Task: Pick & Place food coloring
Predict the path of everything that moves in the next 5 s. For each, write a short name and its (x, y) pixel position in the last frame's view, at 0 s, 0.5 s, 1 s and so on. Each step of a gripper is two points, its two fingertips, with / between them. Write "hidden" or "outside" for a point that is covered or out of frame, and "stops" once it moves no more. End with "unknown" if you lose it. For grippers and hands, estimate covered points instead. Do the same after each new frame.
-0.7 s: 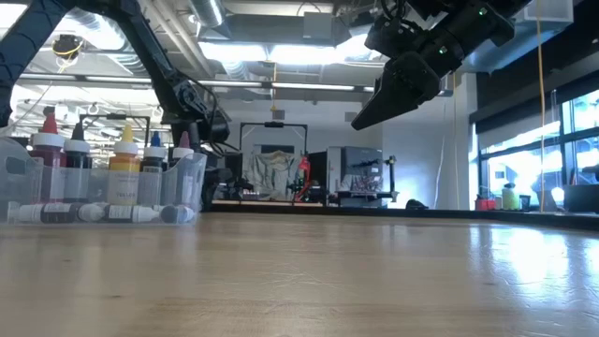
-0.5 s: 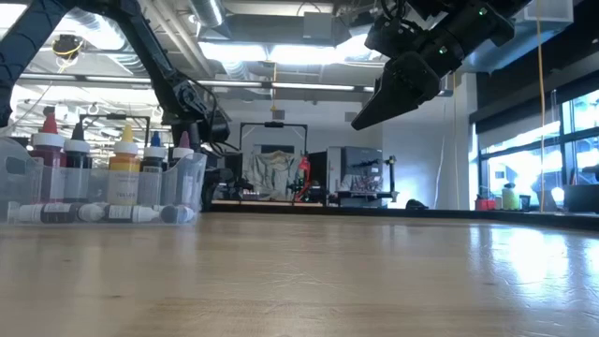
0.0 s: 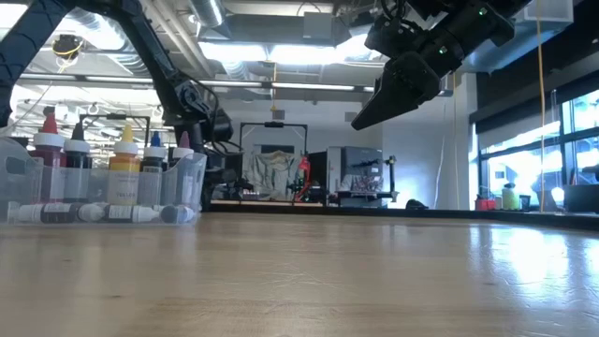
small white-capped food coloring bottle: hidden hidden hidden (176, 82) (159, 115) (141, 148) (137, 168) (131, 168) (112, 203) (106, 212) (106, 213)
robot's left gripper: (193, 215)/(204, 216) (196, 210)/(202, 210) (203, 158)/(208, 157) (197, 74)/(198, 66) (162, 78)/(159, 73) (152, 152)/(150, 154) (148, 173)/(145, 178) (143, 175)/(140, 179) (135, 174)/(128, 181) (178, 74)/(178, 76) (169, 50)/(172, 44)
robot's right gripper: (353, 128)/(352, 127) (353, 128)/(352, 127) (353, 128)/(352, 127) (353, 128)/(352, 127) (352, 126)/(354, 128) (352, 125)/(354, 129) (352, 125)/(353, 129) (352, 125)/(353, 129) (352, 125)/(353, 129) (369, 93)/(359, 101) (374, 90)/(363, 100)

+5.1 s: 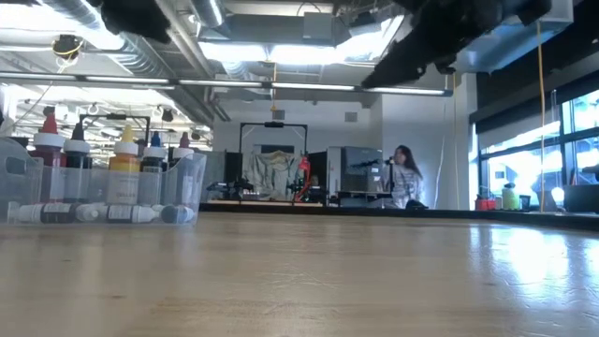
robot's left gripper: (170, 46)/(170, 36) (156, 40)/(148, 22) (147, 60)/(138, 42) (157, 68)/(147, 51) (163, 87)/(153, 74) stops
robot's right gripper: (375, 76)/(363, 90) (439, 21)/(418, 49) (455, 41)/(441, 66) (473, 47)/(457, 71) (481, 52)/(463, 73) (480, 76)/(463, 93) stops

